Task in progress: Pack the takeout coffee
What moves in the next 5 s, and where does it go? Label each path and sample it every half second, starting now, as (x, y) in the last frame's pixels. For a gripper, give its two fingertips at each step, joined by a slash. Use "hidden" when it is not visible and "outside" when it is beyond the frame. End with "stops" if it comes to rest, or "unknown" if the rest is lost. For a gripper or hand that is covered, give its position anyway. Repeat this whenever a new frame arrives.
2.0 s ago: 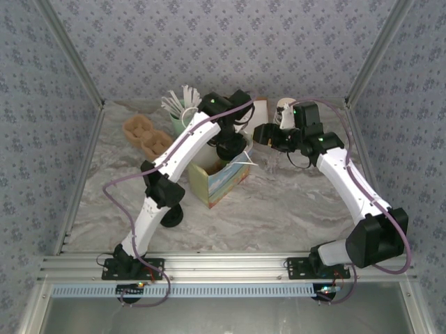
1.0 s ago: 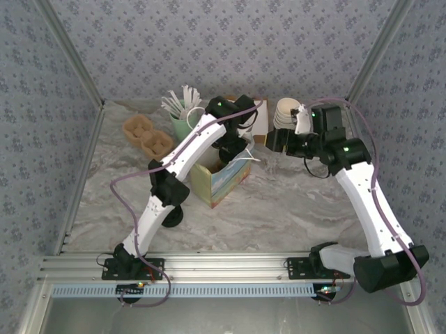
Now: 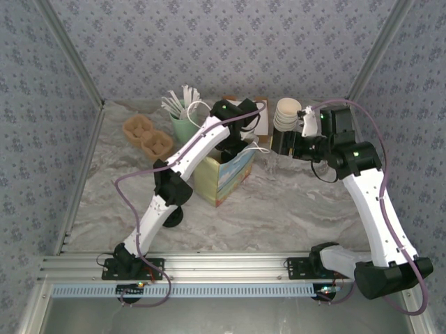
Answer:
colorful paper bag: (223, 168) (224, 169) (224, 170) (224, 171) (224, 171) (224, 171) (223, 172) (224, 169) (225, 167) (225, 177) (225, 177)
coffee cup with black lid: (231, 157) (233, 159) (233, 160) (233, 162) (233, 163) (233, 163) (232, 163) (233, 160) (235, 157) (235, 168) (236, 169)
robot's left gripper: (226, 152)/(238, 160) (227, 153)/(240, 161) (228, 154)/(241, 162) (226, 156)/(239, 163) (227, 156)/(240, 163) (227, 156)/(240, 163) (222, 151)/(241, 161) (220, 145)/(241, 156) (217, 141)/(238, 153) (219, 153)/(239, 165) (221, 153)/(242, 164)
robot's right gripper: (271, 143)/(284, 146) (273, 143)/(286, 146) (274, 143)/(286, 146) (273, 143)/(285, 146) (273, 144)/(284, 147) (272, 146)/(284, 149) (272, 146)/(284, 148) (272, 146)/(284, 149) (272, 145)/(283, 148) (261, 141)/(273, 144) (249, 145)/(262, 147)

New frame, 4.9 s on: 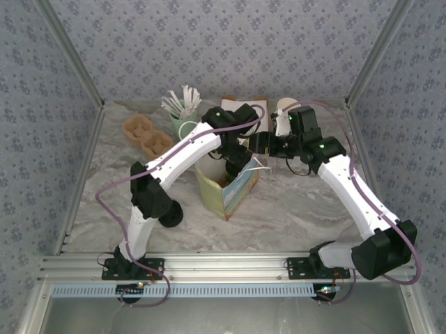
robot's left gripper: (221, 153)/(242, 164) (217, 151)/(239, 162) (200, 135)/(226, 145) (142, 126)/(170, 126) (136, 122)/(160, 115) (147, 116)/(168, 108) (150, 118)/(166, 109) (156, 115)/(169, 108) (164, 106)/(171, 102) (164, 108)/(170, 106) (166, 107)/(168, 107)
robot's right gripper: (249, 144)/(261, 146) (253, 146)/(265, 149) (257, 138)/(271, 141) (268, 123)/(283, 126) (284, 116)/(298, 125) (273, 112)/(286, 121) (267, 111)/(280, 119) (261, 122)/(274, 126) stops

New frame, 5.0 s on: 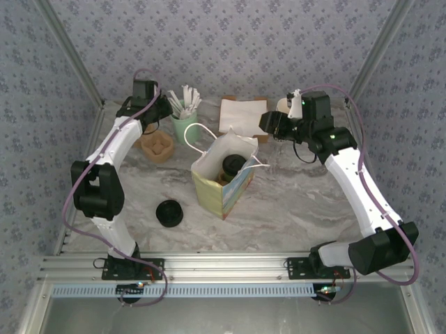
robot's left gripper: (166, 107)/(168, 107) (167, 103)/(167, 102) (163, 102)/(167, 100) (161, 106)/(168, 104) (157, 102)/(164, 98) (159, 105)/(165, 102) (158, 102)/(163, 100) (161, 97)/(163, 96) (161, 99)/(164, 98) (163, 100)/(163, 99) (158, 87)/(158, 87)

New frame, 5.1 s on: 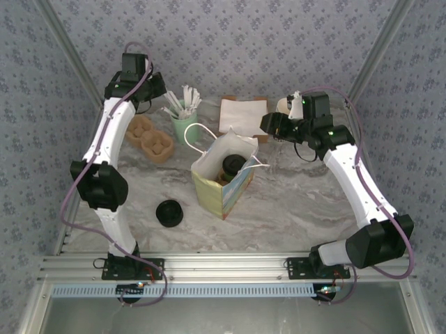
white wrapped straw: (176, 107) (181, 109) (181, 111) (179, 110) (179, 110) (179, 108) (181, 107) (182, 107) (184, 106) (190, 107) (195, 107)
robot's left gripper: (160, 86)/(161, 86) (184, 96)/(187, 95) (183, 105)/(188, 104) (178, 97)/(178, 97) (170, 103)/(175, 101) (174, 92)/(183, 89) (180, 94)/(189, 92) (180, 96)/(187, 95) (181, 91)/(181, 91) (171, 67)/(171, 67) (172, 78)/(172, 78)
robot's right gripper: (262, 123)/(274, 128) (262, 123)/(274, 128) (262, 123)/(274, 128) (262, 123)/(274, 128) (261, 123)/(273, 128) (260, 123)/(273, 128) (261, 122)/(273, 126) (261, 122)/(273, 127) (264, 121)/(276, 126) (270, 121)/(282, 126) (283, 114)/(295, 119)

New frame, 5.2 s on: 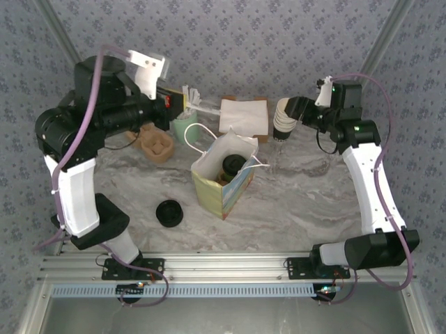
colorful paper bag: (224, 174) (224, 174) (224, 174) (224, 174) (221, 173) (210, 169) (200, 169) stops
coffee cup with black lid: (233, 167) (233, 167) (233, 167) (233, 167) (231, 166) (217, 161) (206, 160) (207, 159) (203, 161) stops
brown pulp cup carrier: (226, 180) (226, 180) (226, 180) (226, 180) (224, 179) (211, 178) (202, 178) stops
white wrapped straw: (197, 107) (209, 134) (220, 161) (227, 174) (230, 177) (222, 174) (214, 170) (213, 173) (214, 169) stops
robot's left gripper: (184, 97)/(184, 97) (200, 136)/(201, 137) (198, 144)/(210, 150) (207, 139)/(219, 146) (209, 147)/(211, 148) (192, 148)/(193, 148) (184, 151)/(184, 151) (183, 150)/(184, 150) (179, 149)/(188, 148) (179, 146)/(189, 145) (178, 145)/(189, 145)
robot's right gripper: (287, 106)/(300, 112) (269, 93)/(283, 97) (250, 93)/(264, 95) (245, 97)/(258, 98) (237, 104)/(250, 104) (234, 111)/(247, 110) (236, 118)/(250, 117) (238, 120)/(252, 119) (240, 119)/(250, 119) (240, 119)/(248, 119) (243, 120)/(246, 120)

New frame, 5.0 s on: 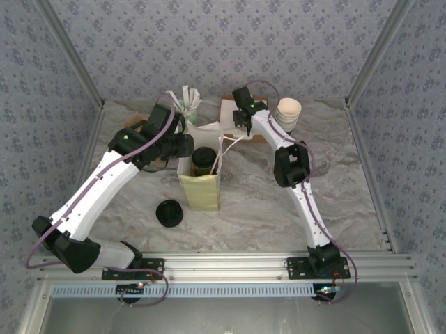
white paper napkin: (244, 117) (243, 107) (242, 97) (236, 89) (221, 87) (201, 92) (185, 94) (192, 129) (198, 150) (199, 157) (199, 160)
robot's left gripper: (178, 145)/(189, 145) (178, 146)/(190, 145) (176, 145)/(189, 144) (172, 142)/(186, 141) (174, 128)/(192, 134) (170, 122)/(189, 132) (149, 130)/(169, 140) (150, 134)/(170, 144) stops
robot's right gripper: (243, 120)/(246, 120) (243, 108)/(244, 108) (244, 92)/(245, 92) (246, 57)/(246, 57) (223, 54)/(224, 54) (201, 55)/(201, 55) (184, 59)/(184, 59) (193, 110)/(194, 110) (204, 134)/(205, 134) (206, 154)/(206, 154) (207, 159)/(207, 159)

